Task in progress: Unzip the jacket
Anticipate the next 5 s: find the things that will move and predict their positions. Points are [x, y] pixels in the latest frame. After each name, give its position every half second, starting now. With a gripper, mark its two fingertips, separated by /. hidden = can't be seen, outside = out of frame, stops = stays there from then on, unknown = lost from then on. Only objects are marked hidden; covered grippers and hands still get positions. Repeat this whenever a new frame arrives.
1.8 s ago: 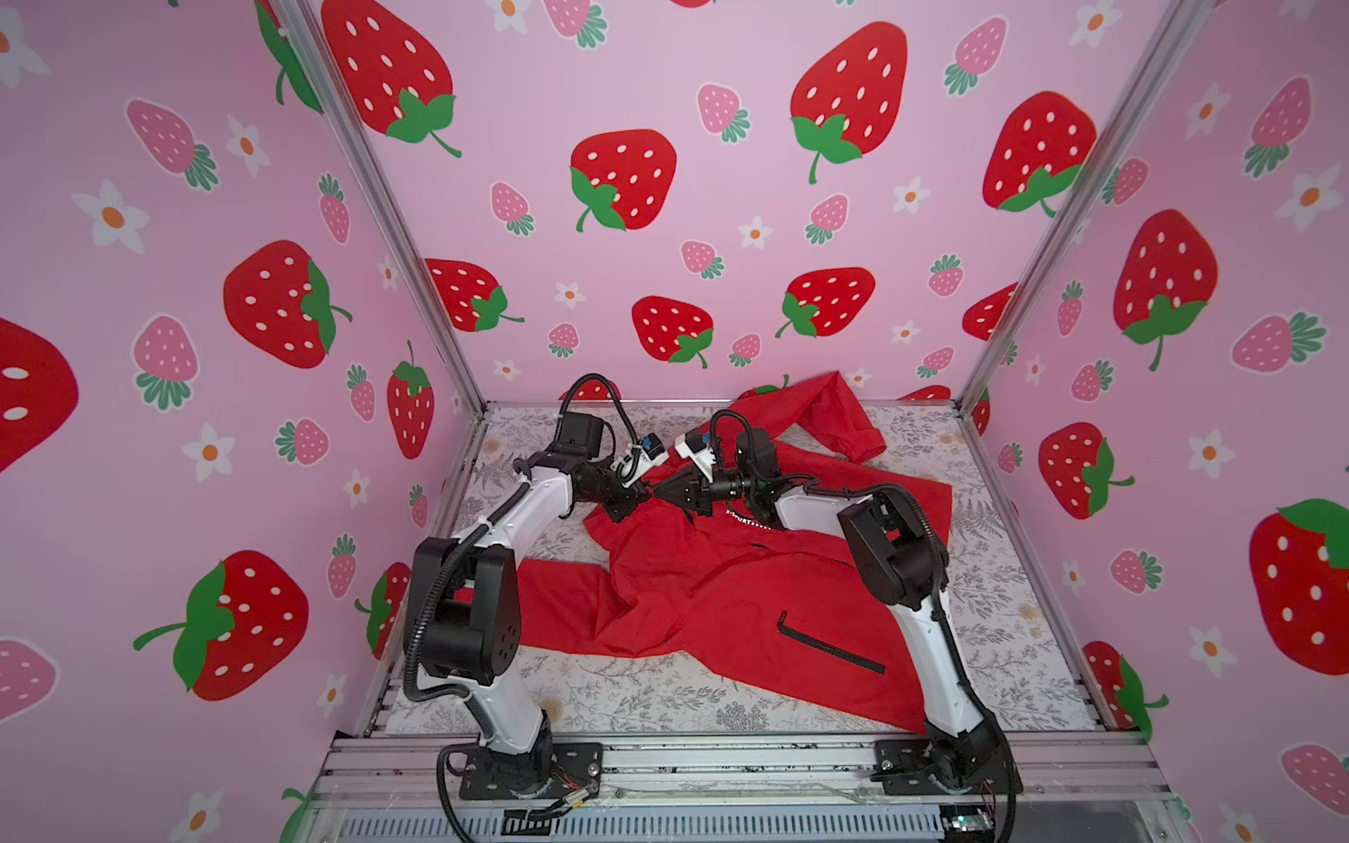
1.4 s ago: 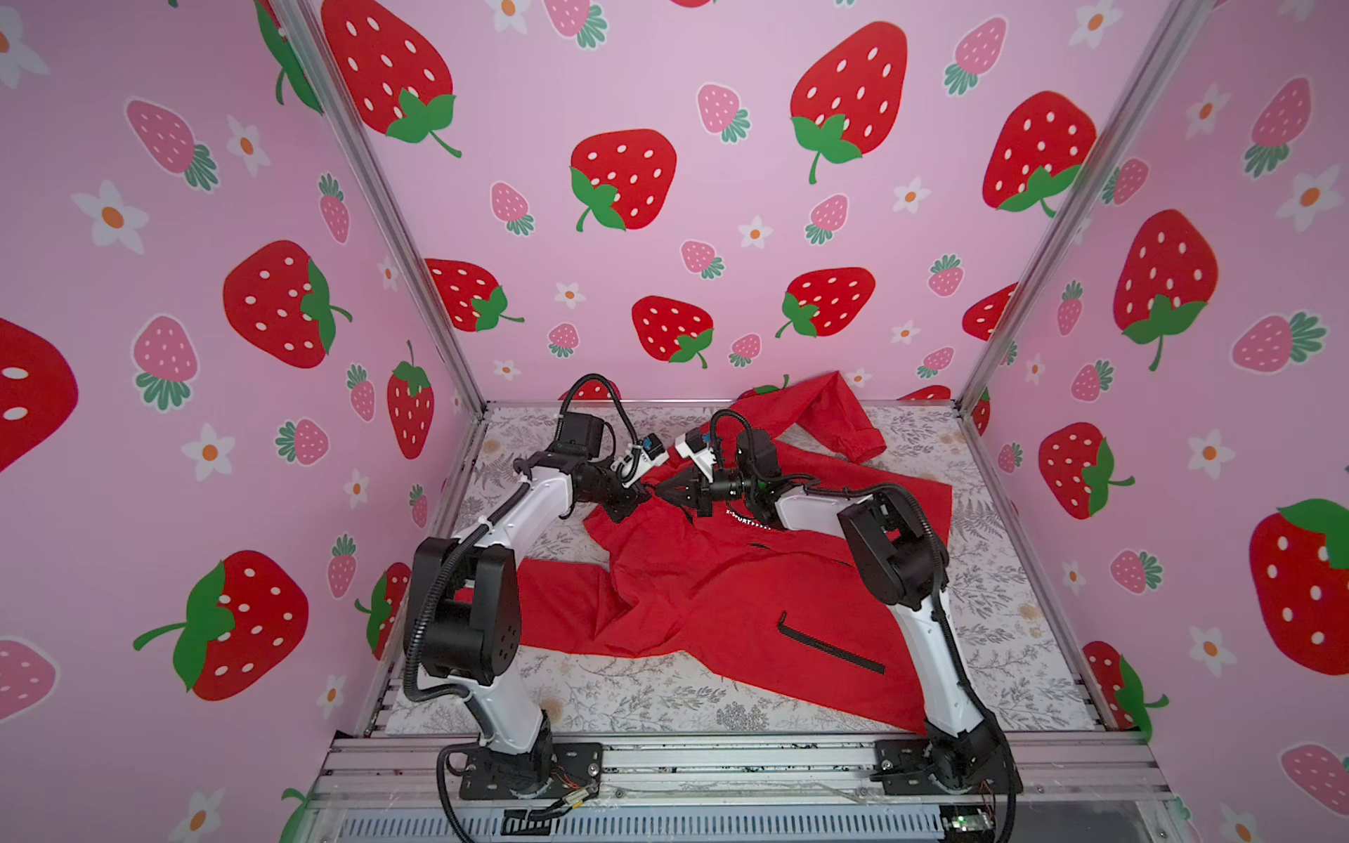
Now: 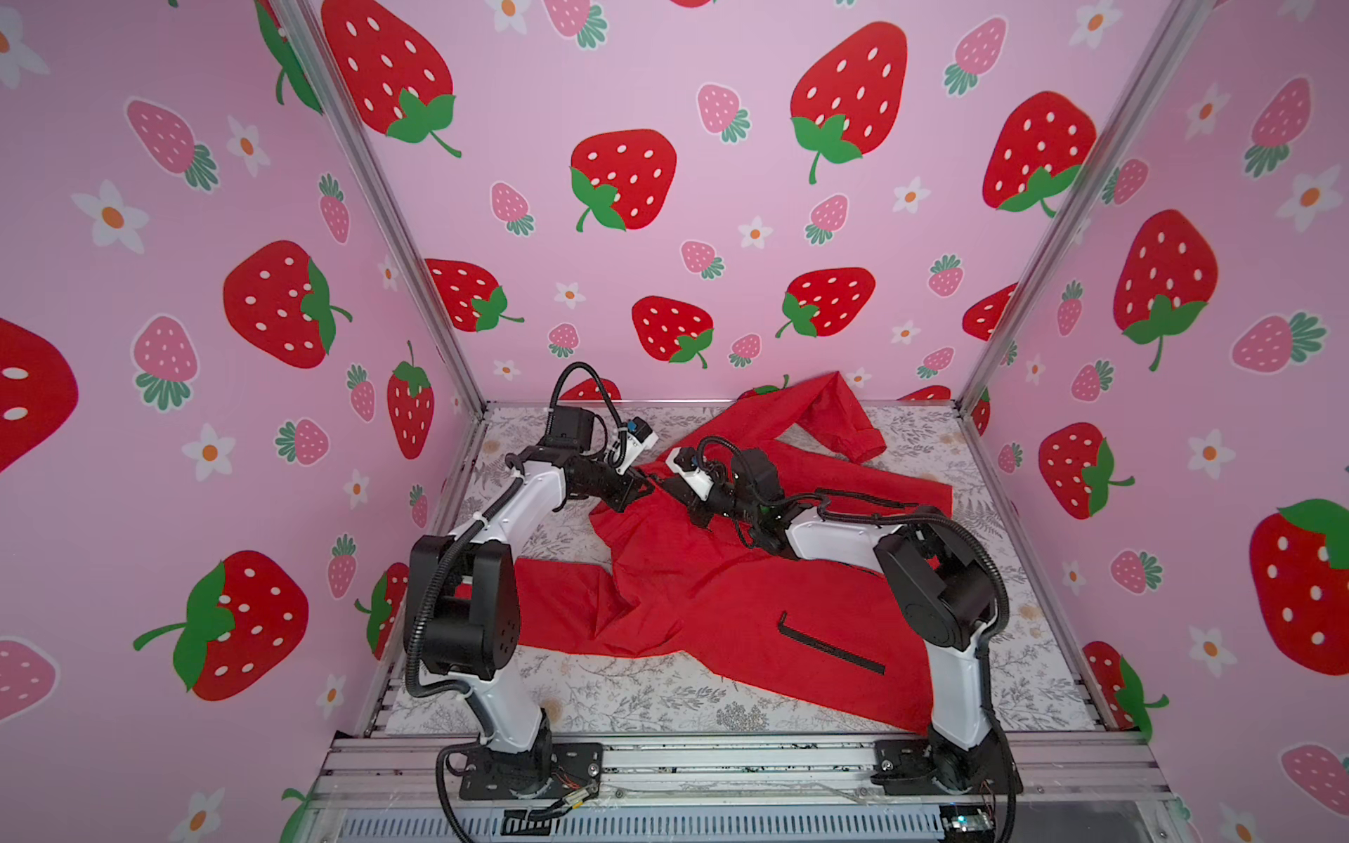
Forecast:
red jacket: [738, 558] [738, 556] [738, 556] [723, 547] [709, 537] [700, 526] stops
robot's left gripper: [651, 488]/[651, 489] [645, 480]/[646, 480] [634, 476]/[635, 476] [621, 459]/[622, 460] [611, 401]/[612, 401] [656, 376]/[656, 376] [657, 366]/[665, 367] [597, 384]/[623, 377] [671, 483]/[694, 465] [702, 493]/[724, 472] [721, 495]/[724, 491]
robot's right gripper: [669, 483]/[669, 483] [677, 480]/[677, 480] [697, 493]/[697, 492] [724, 498]/[724, 498] [759, 492]/[759, 492] [772, 500]/[772, 500] [758, 499]/[758, 499] [751, 508]/[751, 507] stops

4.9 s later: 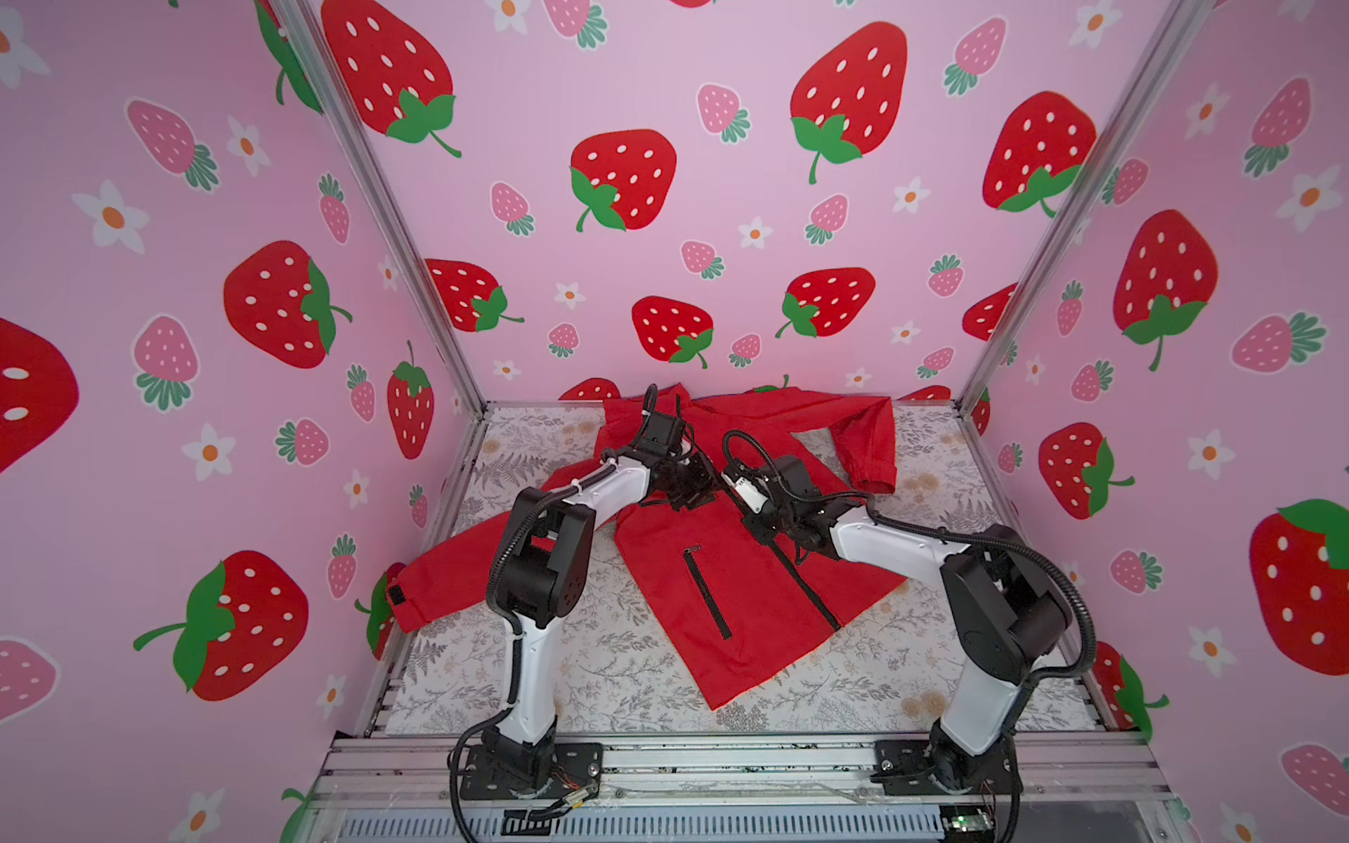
red jacket: [691, 525] [689, 523] [684, 514] [675, 501] [672, 495] [675, 495] [689, 505] [706, 512] stops
robot's left gripper: [716, 496]/[727, 486] [724, 490]/[724, 490] [718, 469]/[718, 468] [698, 440]/[699, 440] [679, 436]/[680, 436] [660, 426]/[661, 426] [650, 446]/[650, 446] [607, 490]/[608, 490] [593, 508]/[601, 501] [571, 500]/[599, 477] [535, 493]/[579, 482]
robot's right gripper: [744, 507]/[744, 507] [749, 515]/[749, 515] [768, 531]/[768, 531] [785, 547]/[785, 547] [801, 564]/[801, 564] [812, 580]/[812, 580] [857, 535]/[858, 535] [931, 515]/[931, 515] [927, 512]/[927, 512] [918, 487]/[957, 506] [912, 486]/[955, 501]

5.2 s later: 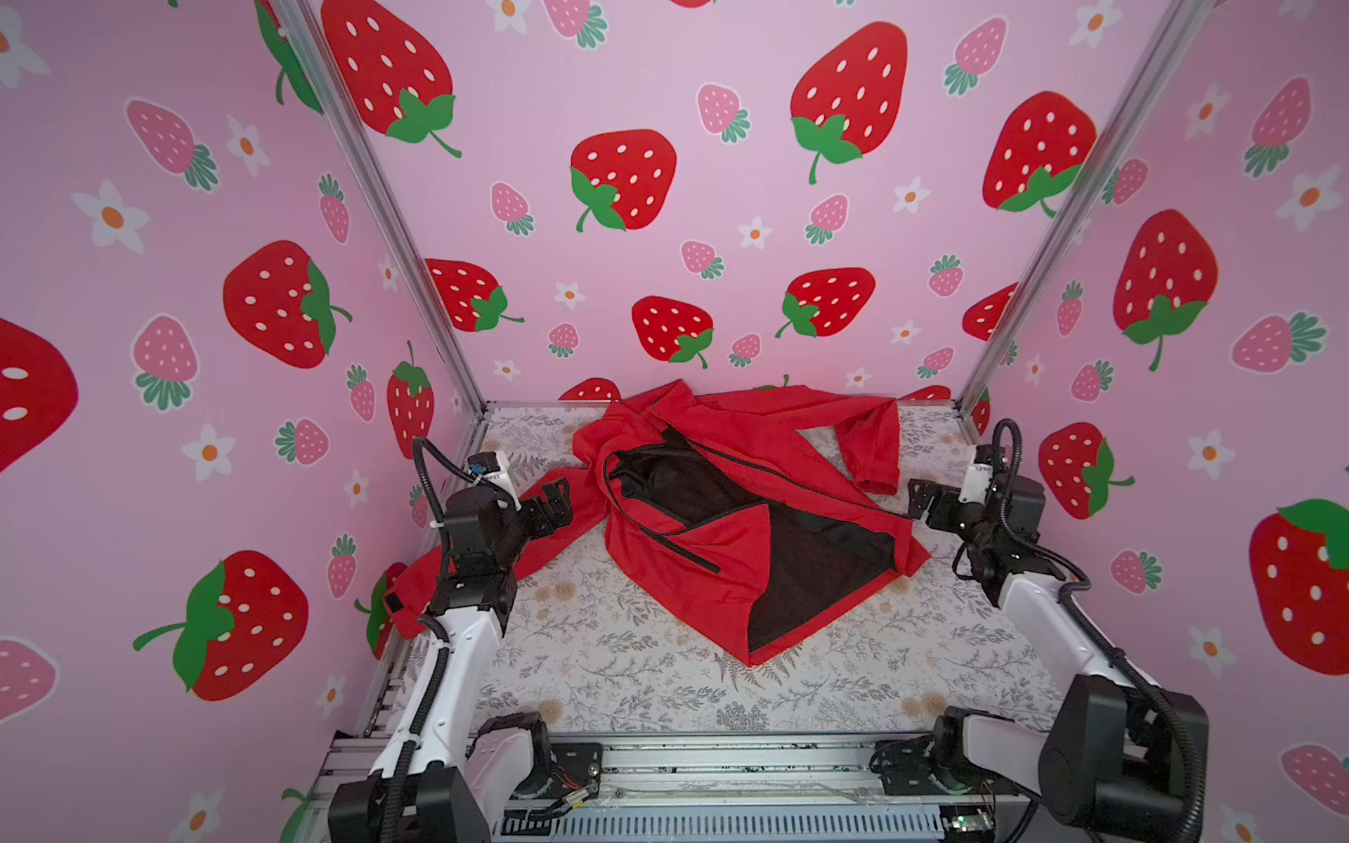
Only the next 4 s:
robot's left gripper: [520, 498]/[567, 484] [503, 503]/[552, 490] [517, 542]/[564, 530] [549, 528]/[597, 527] stops
robot's right gripper: [911, 481]/[957, 494] [918, 477]/[969, 485] [916, 492]/[968, 500] [905, 516]/[955, 523] [895, 516]/[944, 520] stops

